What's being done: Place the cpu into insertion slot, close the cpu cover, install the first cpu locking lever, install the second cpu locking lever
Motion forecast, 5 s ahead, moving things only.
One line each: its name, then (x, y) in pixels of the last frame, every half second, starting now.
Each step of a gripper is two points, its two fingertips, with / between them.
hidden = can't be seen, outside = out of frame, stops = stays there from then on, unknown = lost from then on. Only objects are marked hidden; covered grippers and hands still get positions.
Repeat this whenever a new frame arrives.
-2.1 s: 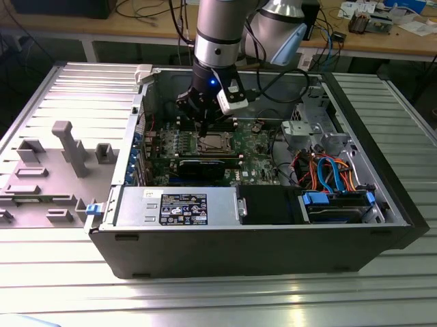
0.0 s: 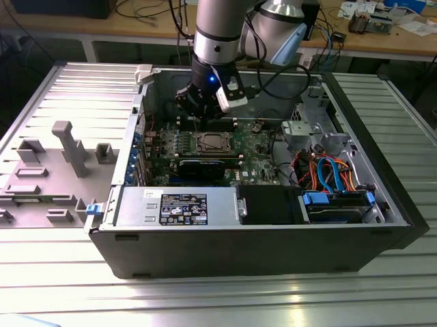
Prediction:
gripper: (203, 129)/(203, 129) (203, 129)/(202, 129) (202, 129)/(202, 129) (201, 129)/(201, 129) (200, 129)/(200, 129) (197, 128)/(197, 128) (192, 128)/(192, 128) (192, 126)/(191, 126) (189, 122)/(189, 122) (188, 120)/(187, 120) (188, 117)/(187, 117)

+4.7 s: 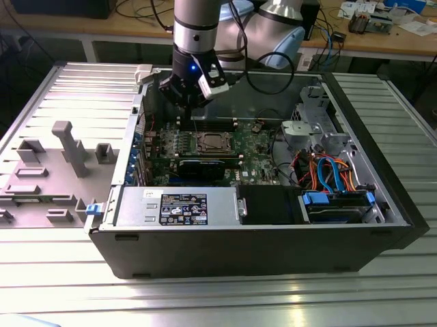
metal CPU locking lever: (195, 123) (199, 123) (203, 124) (208, 125) stops
gripper: (188, 119)/(187, 119) (188, 116)/(187, 116) (191, 115)/(191, 115) (199, 115)/(199, 115) (200, 115)/(200, 115) (204, 116)/(204, 116) (206, 116)/(206, 116) (206, 116)/(206, 116) stops

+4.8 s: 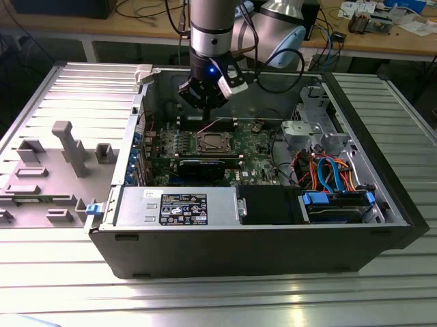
gripper: (206, 119)/(206, 119) (206, 120)/(206, 120) (206, 121)/(205, 121) (205, 122)/(205, 122) (205, 123)/(205, 123) (205, 124)/(205, 124) (205, 125)/(205, 125) (206, 126)/(205, 126) (207, 127)/(207, 127) (210, 129)/(210, 129) (211, 130)/(211, 130)

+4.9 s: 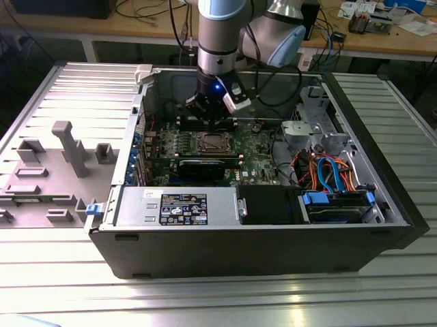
gripper: (211, 130)/(211, 130) (213, 131)/(213, 131) (214, 132)/(214, 132) (216, 132)/(216, 132) (220, 133)/(219, 133) (220, 132)/(220, 132) (221, 128)/(221, 128) (221, 123)/(221, 123) (222, 122)/(221, 122) (222, 127)/(222, 127) (223, 131)/(222, 131)

